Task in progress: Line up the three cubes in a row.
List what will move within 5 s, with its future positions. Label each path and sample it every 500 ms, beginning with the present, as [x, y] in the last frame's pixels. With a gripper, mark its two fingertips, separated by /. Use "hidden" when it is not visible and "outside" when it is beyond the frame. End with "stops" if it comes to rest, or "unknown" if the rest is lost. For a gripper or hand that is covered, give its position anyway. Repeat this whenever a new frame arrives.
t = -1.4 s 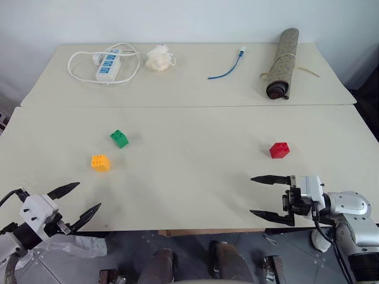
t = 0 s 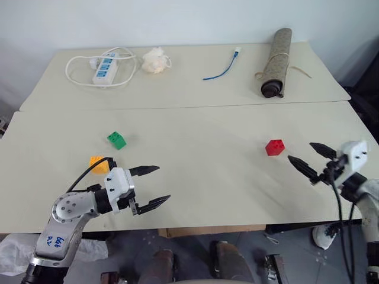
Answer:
red toy block: [275, 147] [276, 147] [278, 146] [278, 146] [239, 151] [213, 156] [219, 159] [224, 163] [231, 164] [228, 164] [227, 163]
left gripper: [160, 167]/[171, 195] [159, 167]/[171, 194] [158, 166]/[169, 193] [160, 164]/[172, 192] [152, 169]/[166, 195] [137, 174]/[155, 197] [113, 173]/[136, 192] [88, 173]/[117, 187] [33, 202]/[67, 200] [57, 145]/[83, 156] [98, 132]/[115, 145]
right gripper: [309, 143]/[288, 156] [303, 141]/[281, 148] [290, 148]/[269, 154] [286, 143]/[264, 149] [238, 145]/[229, 158] [210, 145]/[207, 164] [215, 141]/[215, 163] [221, 136]/[222, 162] [235, 127]/[233, 155] [248, 128]/[244, 156] [251, 134]/[247, 163]

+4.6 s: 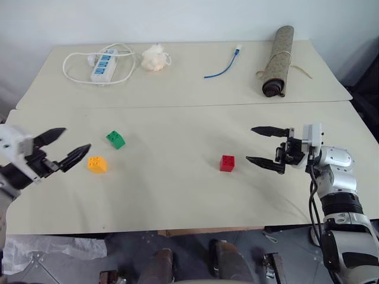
green toy block: [115, 140] [115, 140] [123, 130] [146, 134] [187, 159] stops
yellow toy block: [97, 164] [97, 164] [99, 163] [102, 162] hidden hidden [103, 161] [102, 161] [104, 160] [103, 161] [101, 151]
left gripper: [66, 128]/[91, 144] [106, 133]/[121, 146] [119, 122]/[130, 134] [146, 125]/[152, 138] [190, 151]/[191, 164] [182, 146]/[186, 162] [131, 120]/[147, 141] [78, 135]/[107, 145] [75, 161]/[104, 160] [90, 162]/[111, 159] [94, 152]/[110, 150]
right gripper: [250, 129]/[246, 157] [251, 135]/[247, 165] [252, 138]/[248, 168] [261, 145]/[256, 175] [271, 163]/[266, 195] [261, 158]/[258, 190] [241, 148]/[240, 180] [232, 146]/[232, 179] [229, 147]/[229, 180] [227, 153]/[228, 188] [229, 153]/[229, 188]

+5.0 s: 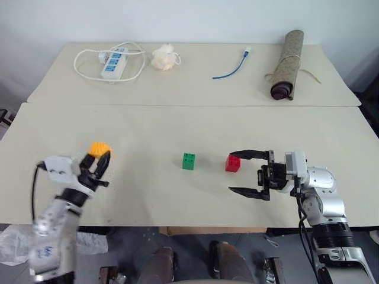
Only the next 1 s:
yellow toy block: [101, 151] [150, 152] [156, 161]
left gripper: [94, 152]/[110, 150] [149, 146]/[155, 160] [155, 154]/[159, 167]
right gripper: [229, 153]/[229, 188] [255, 154]/[249, 183] [261, 162]/[252, 193]

